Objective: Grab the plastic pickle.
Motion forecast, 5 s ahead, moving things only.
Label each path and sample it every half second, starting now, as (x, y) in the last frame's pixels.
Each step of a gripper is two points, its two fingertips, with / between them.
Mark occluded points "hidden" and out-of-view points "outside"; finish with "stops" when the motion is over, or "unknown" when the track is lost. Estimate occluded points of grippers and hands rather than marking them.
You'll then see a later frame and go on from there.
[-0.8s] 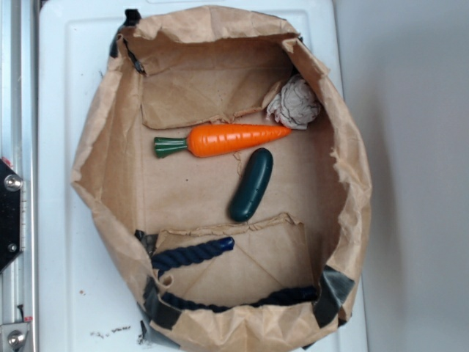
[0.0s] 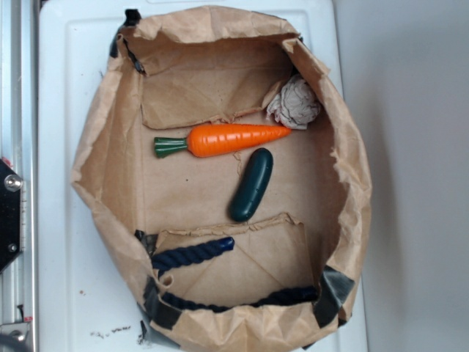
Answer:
robot gripper: outside outside (201, 246)/(150, 147) (228, 227)/(167, 134) (240, 225)/(175, 137) (243, 226)/(177, 139) (254, 223)/(191, 142) (268, 220)/(207, 146) (282, 216)/(224, 150) (281, 226)/(224, 161) (268, 227)/(224, 169)

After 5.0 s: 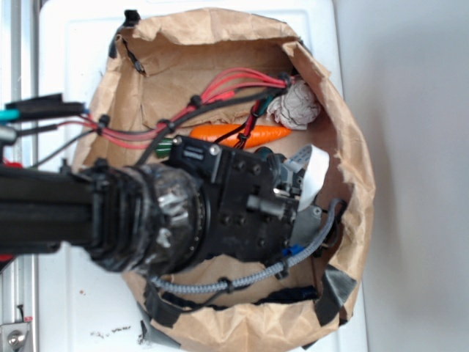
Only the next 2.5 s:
dark green plastic pickle: (251, 185) hidden hidden hidden hidden (238, 160)
orange plastic carrot: (221, 139) (221, 139) (221, 139) (219, 133) (215, 124) (209, 108)
robot gripper: (268, 227)/(224, 169) (266, 216)/(235, 176) (260, 207)/(238, 177) (218, 205)/(198, 172) (207, 201)/(187, 162) (243, 192)/(219, 146)

